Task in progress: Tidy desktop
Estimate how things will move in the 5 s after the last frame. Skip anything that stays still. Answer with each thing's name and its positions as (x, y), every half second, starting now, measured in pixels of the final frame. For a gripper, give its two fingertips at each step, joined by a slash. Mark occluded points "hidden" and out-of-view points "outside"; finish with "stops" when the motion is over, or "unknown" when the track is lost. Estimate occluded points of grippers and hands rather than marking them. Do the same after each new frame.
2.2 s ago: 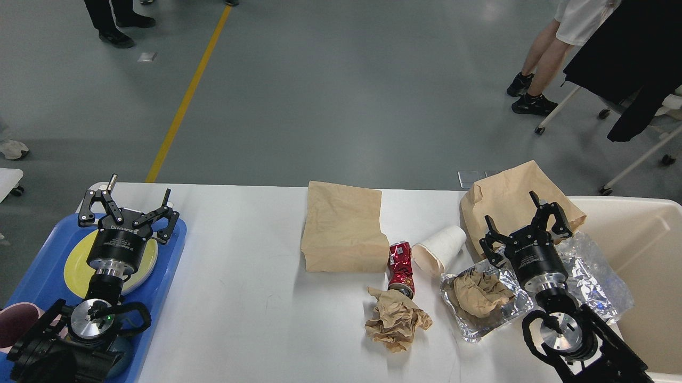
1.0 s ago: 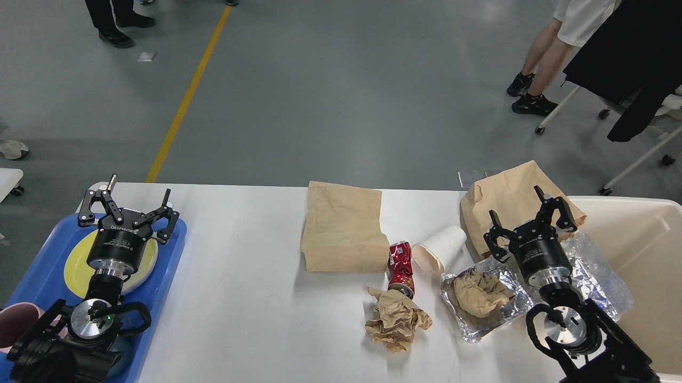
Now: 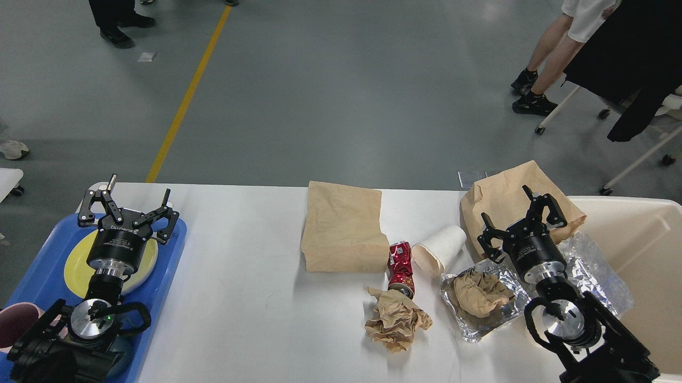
robot's right gripper: (522, 182)/(485, 207) (534, 173)/(499, 201) (498, 184)/(507, 219) (504, 219)/(551, 224) (520, 236)/(581, 226) (481, 221)/(540, 216) (354, 234)/(396, 223) (311, 254)/(334, 220) (334, 265)/(355, 232) (345, 257)/(357, 242) (354, 251)/(354, 251)

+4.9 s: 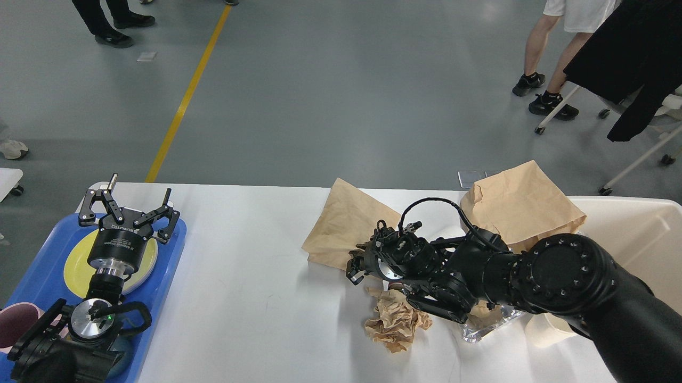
flat brown paper bag: (353, 230) (359, 208) (379, 180) (481, 180) (587, 202) (667, 182) (679, 230) (670, 278) (659, 322) (654, 322) (639, 335)
robot's right gripper: (353, 251)/(353, 251) (356, 247)/(356, 247) (373, 184)/(373, 184) (476, 176)/(476, 176) (562, 189)/(562, 189) outside outside outside (665, 334)/(665, 334) (647, 321)/outside (654, 314)/outside

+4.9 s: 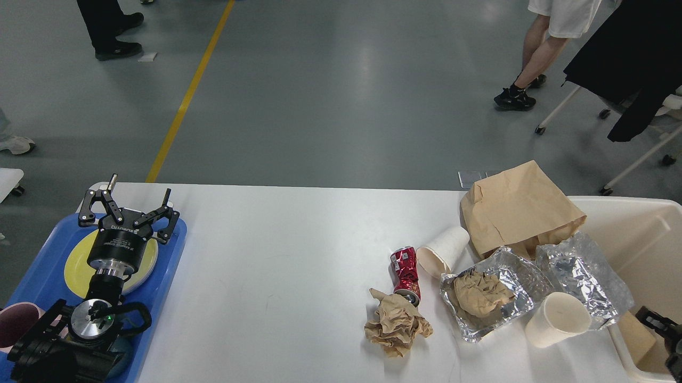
robot's right gripper: (653, 314)/outside (659, 310)/outside outside (656, 191)/outside (541, 168)/(607, 156) (522, 174)/(587, 163) (515, 161)/(570, 156) (480, 194)/(522, 188) (459, 217)/(498, 214) (473, 232)/(513, 229) (485, 234)/(498, 233)

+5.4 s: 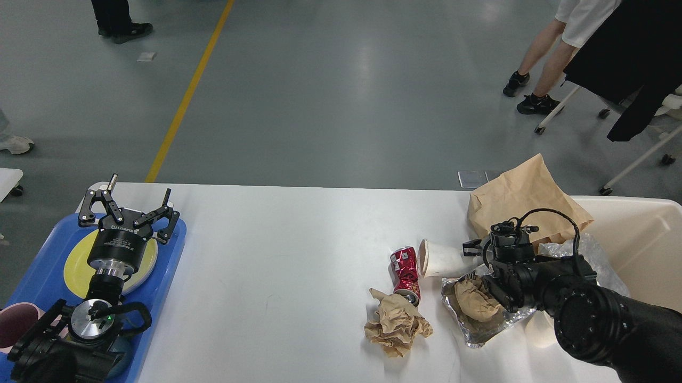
large brown paper bag: (527, 206) (523, 187) (526, 157) (585, 122) (612, 135) (656, 126) hidden hidden (665, 312) (658, 323) (655, 326)
robot's right gripper: (489, 240)/(489, 240) (488, 229)/(488, 229) (493, 185)/(493, 185) (545, 134)/(545, 134) (585, 147)/(585, 147) (664, 143)/(664, 143) outside outside (659, 320)/(659, 320) (653, 337)/(653, 337) (643, 330)/outside

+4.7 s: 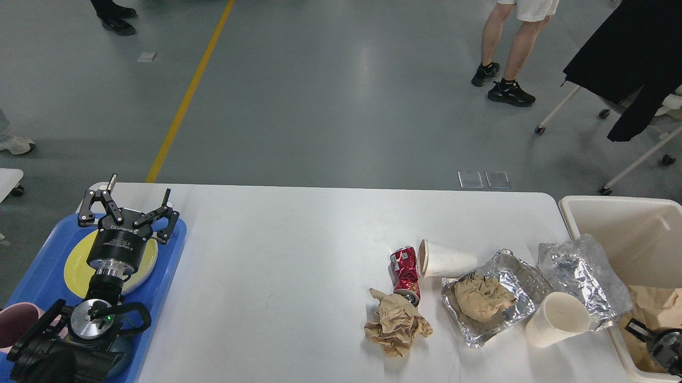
large brown paper bag: (656, 326) (655, 331) (653, 340) stops
robot's right gripper: (656, 340)/(656, 340) (645, 324)/outside (664, 324)/outside outside (654, 198)/outside (556, 194)/(624, 182) (535, 184)/(598, 175) (532, 223)/(591, 218) (458, 299)/(502, 287) (432, 323)/(470, 310) (443, 321)/(462, 316)

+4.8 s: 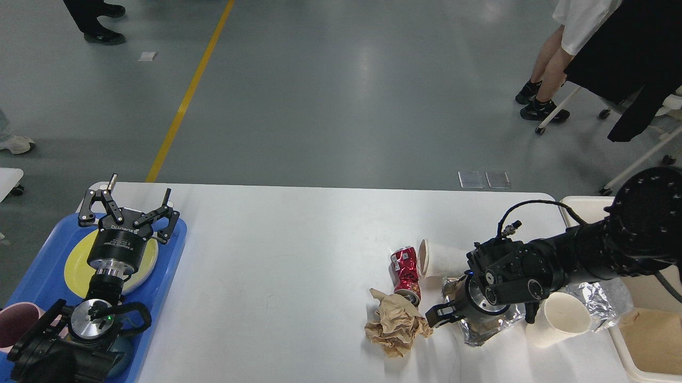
foil tray: (496, 298) (487, 291) (480, 288) (486, 277) (533, 227) (602, 200) hidden hidden (678, 298) (669, 320) (661, 333)
rounded brown paper wad: (483, 298) (478, 289) (469, 285) (476, 274) (541, 228) (618, 215) hidden hidden hidden hidden hidden
robot's right gripper: (437, 323)/(468, 314) (450, 319)/(463, 316) (454, 325)/(454, 325) (455, 321)/(455, 321) (478, 259)/(478, 259) (546, 230)/(546, 230) (633, 218)/(633, 218) outside (665, 319)/(665, 319) (645, 348)/(645, 348) (614, 330)/(665, 340)

